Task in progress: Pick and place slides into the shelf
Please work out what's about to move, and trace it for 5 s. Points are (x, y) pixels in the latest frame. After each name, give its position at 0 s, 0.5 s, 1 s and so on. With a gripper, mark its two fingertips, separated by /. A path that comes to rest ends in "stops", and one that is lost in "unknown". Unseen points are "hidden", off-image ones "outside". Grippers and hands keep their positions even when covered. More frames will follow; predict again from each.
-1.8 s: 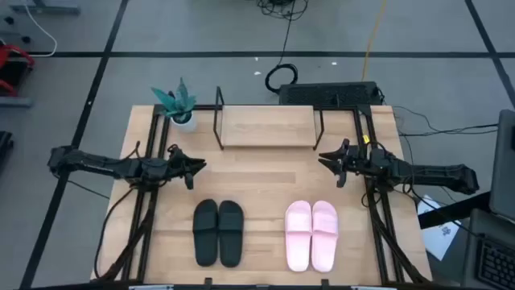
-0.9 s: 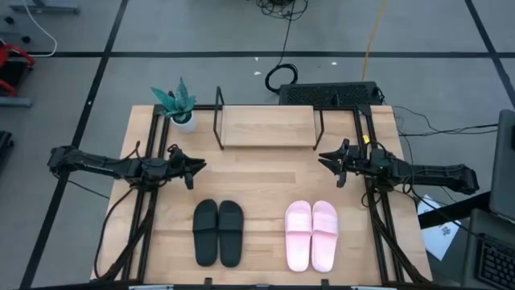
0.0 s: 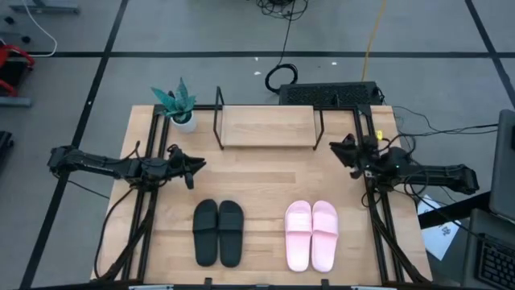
robot's left gripper: (205, 159)/(207, 162) (206, 154)/(207, 157) (204, 156)/(204, 160) (205, 168)/(203, 172) (205, 161)/(204, 164) (206, 165)/(205, 168) (209, 169)/(208, 172) stops
robot's right gripper: (328, 149)/(327, 146) (350, 143)/(346, 138) (325, 199)/(320, 193) (338, 267)/(335, 261) (344, 270)/(345, 265) (340, 219)/(343, 214) (332, 243)/(334, 238) (331, 246)/(333, 242) (324, 257)/(325, 255) (306, 274)/(306, 274) (310, 281)/(310, 281)

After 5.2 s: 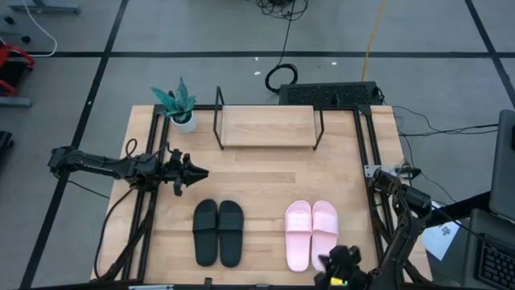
robot's left gripper: (209, 172)/(208, 175) (209, 172)/(208, 175) (209, 171)/(208, 175) (209, 171)/(208, 174) (209, 170)/(208, 173) (208, 169)/(208, 172) (208, 166)/(208, 169) (207, 164)/(207, 168) stops
robot's right gripper: (321, 255)/(321, 255) (329, 247)/(329, 247) (335, 253)/(335, 253) (321, 258)/(321, 258) (317, 250)/(317, 250) (339, 244)/(339, 244) (341, 242)/(341, 242) (335, 239)/(335, 239) (333, 241)/(333, 241) (332, 235)/(332, 234) (330, 240)/(333, 237)

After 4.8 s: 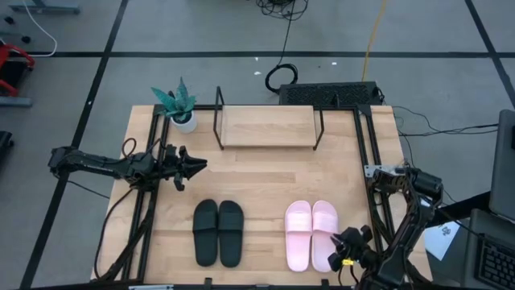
pink slide: (324, 235) (324, 235) (325, 234) (326, 233) (327, 229) (328, 226) stops
robot's right gripper: (331, 236)/(334, 234) (332, 236)/(336, 233) (329, 234)/(333, 232) (329, 235)/(332, 232) (329, 227)/(332, 225) (322, 216)/(324, 215) (321, 219)/(322, 219) (321, 223)/(321, 223) (325, 226)/(327, 225) (335, 220)/(338, 218) (338, 216)/(341, 214)

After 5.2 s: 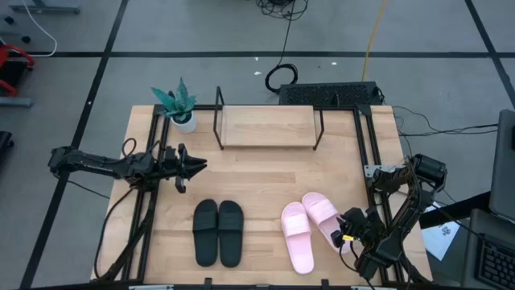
pink slide: (327, 222) (327, 221) (327, 219) (327, 219) (327, 218) (327, 217) (326, 210) (324, 203) (324, 203) stops
robot's right gripper: (337, 217)/(340, 215) (336, 214)/(339, 212) (333, 210)/(336, 208) (335, 208)/(338, 206) (334, 208)/(337, 206) (332, 207)/(337, 203) (327, 197)/(332, 193) (324, 192)/(324, 192) (325, 202)/(327, 200) (319, 207)/(324, 204) (310, 202)/(315, 200)

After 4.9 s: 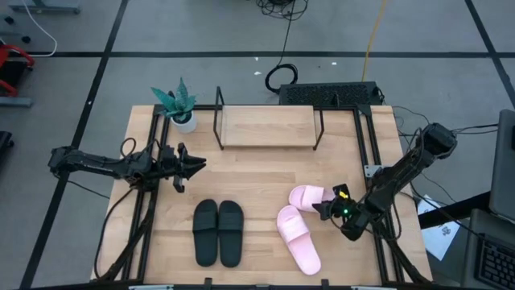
pink slide: (324, 201) (317, 193) (311, 153) (297, 118) (282, 101) (291, 82) (293, 96) (294, 108) (296, 112) (298, 116) (300, 120)
robot's right gripper: (312, 204)/(317, 203) (304, 193)/(305, 193) (315, 150)/(315, 150) (291, 121)/(291, 121) (277, 97)/(277, 97) (286, 76)/(286, 76) (282, 87)/(282, 87) (292, 99)/(292, 99) (296, 99)/(296, 99) (296, 105)/(296, 106) (298, 105)/(298, 106)

